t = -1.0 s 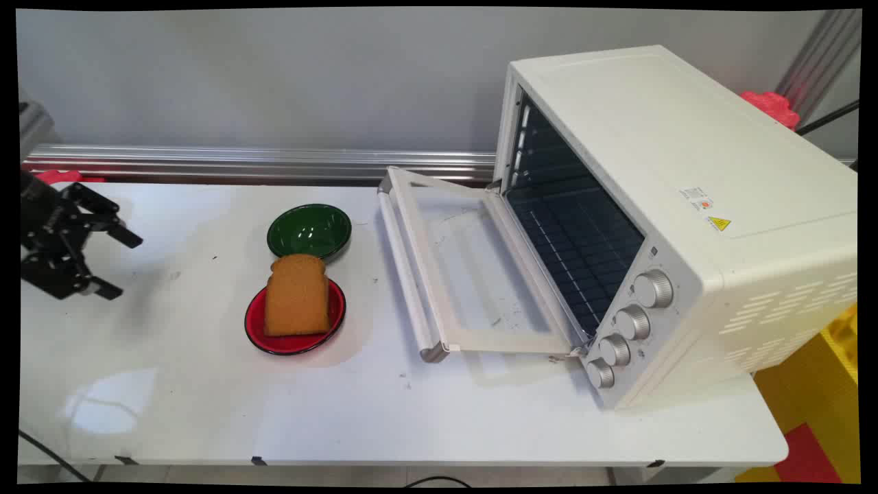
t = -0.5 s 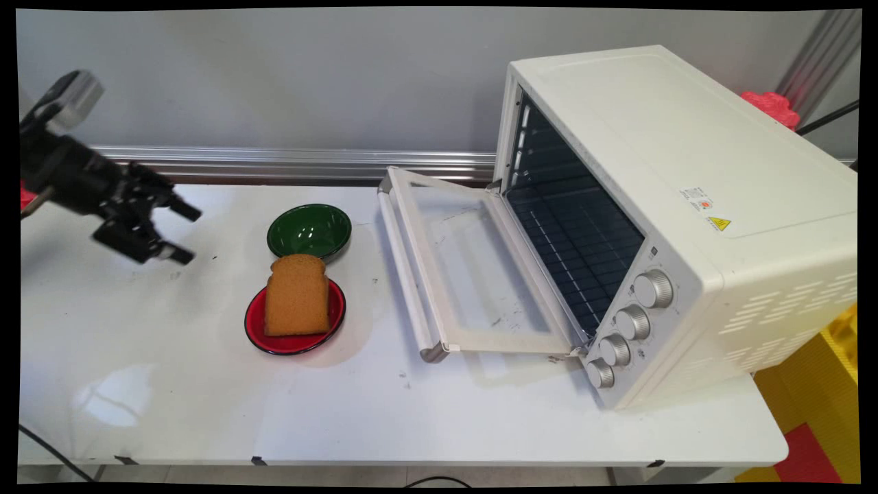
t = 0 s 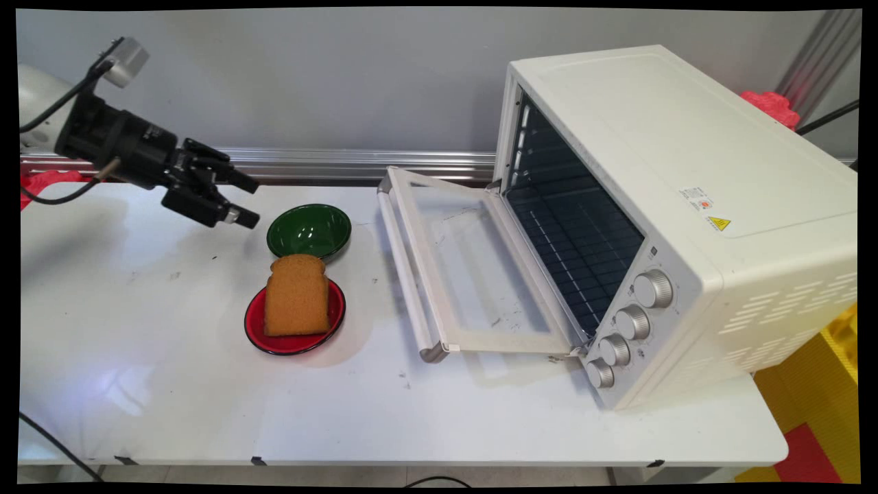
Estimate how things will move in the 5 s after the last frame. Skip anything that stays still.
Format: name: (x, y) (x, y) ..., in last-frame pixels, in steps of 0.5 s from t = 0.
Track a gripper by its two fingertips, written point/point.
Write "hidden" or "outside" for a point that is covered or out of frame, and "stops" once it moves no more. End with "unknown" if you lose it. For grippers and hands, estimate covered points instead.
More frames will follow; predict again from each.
white oven door with glass window: (471, 263) (471, 263) (471, 263) (471, 263) (471, 263) (471, 263) (471, 263) (471, 262) (475, 257) (481, 250) (489, 242)
black robot gripper: (258, 187)/(257, 221) (277, 195)/(275, 219) (300, 212)/(297, 221) (329, 227)/(326, 235) (357, 242)/(354, 249) (380, 258)/(377, 265) (398, 267)/(396, 274) (411, 266)/(408, 272) (420, 257)/(418, 263) (430, 243)/(427, 250) (442, 227)/(439, 234)

